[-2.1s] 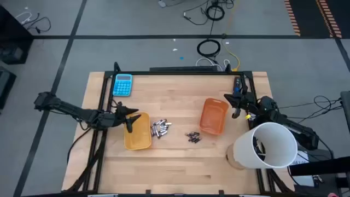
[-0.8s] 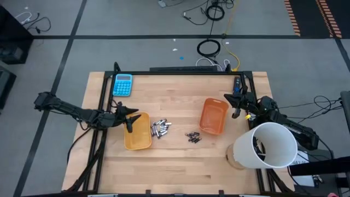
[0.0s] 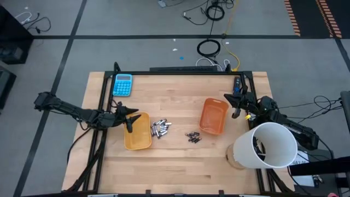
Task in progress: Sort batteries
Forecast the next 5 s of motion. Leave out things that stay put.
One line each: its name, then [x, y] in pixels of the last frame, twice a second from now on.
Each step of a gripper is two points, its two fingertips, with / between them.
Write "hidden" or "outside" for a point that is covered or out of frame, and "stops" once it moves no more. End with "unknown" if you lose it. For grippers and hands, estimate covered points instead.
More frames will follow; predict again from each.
yellow tray: [137, 131] [137, 131] [137, 131] [137, 131] [137, 131] [137, 131] [137, 131] [136, 130] [134, 126] stops
robot's left gripper: [139, 110]/[141, 116] [138, 107]/[141, 112] [138, 103]/[141, 107] [143, 110]/[145, 116] [151, 102]/[153, 108] [152, 113]/[153, 119] [144, 128]/[146, 134] [132, 126]/[134, 131] [127, 114]/[130, 119] [132, 108]/[136, 112] [161, 115]/[163, 121]
robot's right gripper: [224, 95]/[224, 95] [224, 95]/[224, 95] [222, 98]/[222, 98] [223, 95]/[223, 95] [224, 95]/[224, 95] [219, 102]/[219, 100] [202, 107]/[202, 106] [191, 114]/[191, 111] [189, 108]/[188, 105] [190, 111]/[190, 108] [191, 116]/[191, 112]

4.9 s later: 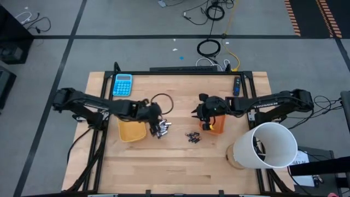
silver battery: [159, 122] hidden [159, 122] [158, 122] [157, 122] hidden hidden hidden hidden [132, 125] [136, 127]
silver battery: hidden [155, 126] [155, 126] [155, 126] [155, 125] [155, 123] [155, 121] stops
robot's left gripper: [159, 114]/[161, 120] [165, 120]/[167, 126] [170, 122]/[171, 127] [170, 121]/[170, 125] [169, 122]/[169, 124] [173, 120]/[173, 121] [141, 127]/[143, 129] [131, 118]/[135, 123] [128, 119]/[131, 123] [140, 114]/[142, 118] [143, 111]/[143, 115]
robot's right gripper: [191, 116]/[191, 113] [187, 117]/[187, 114] [185, 119]/[185, 116] [186, 119]/[186, 116] [186, 119]/[186, 116] [186, 118]/[186, 115] [186, 121]/[186, 118] stops

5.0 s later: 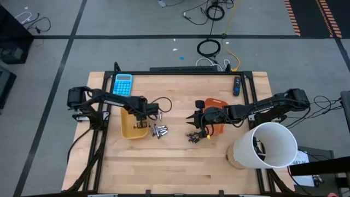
silver battery: [136, 127] [143, 129] [143, 127] [142, 125] hidden [137, 127] stops
robot's left gripper: [143, 111]/[143, 115] [146, 105]/[146, 109] [152, 98]/[151, 101] [157, 126]/[157, 130] [145, 129]/[145, 133] [156, 123]/[157, 127] [161, 113]/[162, 121] [162, 111]/[161, 121] [163, 110]/[161, 120] [161, 110]/[161, 120] [159, 112]/[163, 119]

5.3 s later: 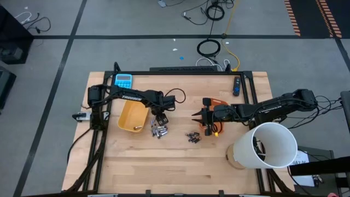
robot's left gripper: [158, 112]/[161, 117] [159, 116]/[159, 117] [161, 113]/[161, 115] [140, 114]/[142, 118] [152, 114]/[154, 122] [161, 121]/[162, 127] [160, 124]/[160, 130] [160, 124]/[160, 129] [160, 122]/[160, 124] [141, 119]/[141, 121] [148, 117]/[150, 124]

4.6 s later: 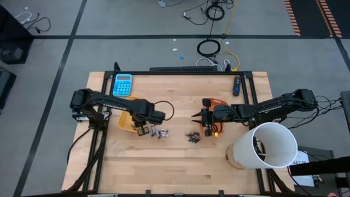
silver battery: [164, 131] [164, 131] hidden hidden hidden hidden hidden hidden hidden hidden [139, 123]
silver battery: [157, 135] hidden hidden hidden hidden [151, 138] hidden [154, 139] hidden hidden hidden
robot's left gripper: [136, 117]/[138, 121] [155, 121]/[157, 128] [165, 135]/[165, 142] [167, 133]/[166, 140] [165, 135]/[163, 141] [163, 136]/[162, 137] [161, 133]/[160, 134] [142, 122]/[141, 125] [152, 127]/[153, 133] [157, 137]/[160, 142] [155, 134]/[159, 142]

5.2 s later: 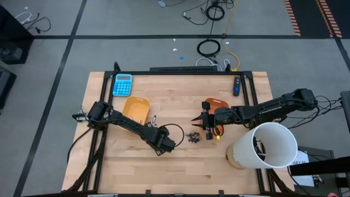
robot's left gripper: [153, 134]/[157, 141] [154, 139]/[154, 140] [151, 129]/[151, 131] [142, 122]/[143, 123] [133, 115]/[136, 122] [155, 116]/[158, 123] [155, 114]/[159, 121] [145, 104]/[151, 110] [157, 105]/[160, 113] [163, 114]/[163, 123] [151, 106]/[151, 116]
robot's right gripper: [191, 124]/[191, 121] [191, 124]/[191, 121] [191, 124]/[191, 121] [191, 124]/[191, 121] [191, 125]/[191, 121] [191, 133]/[190, 130] [184, 137]/[183, 132] [185, 134]/[184, 130] [184, 127]/[184, 123] [184, 131]/[184, 127] [184, 133]/[184, 129]

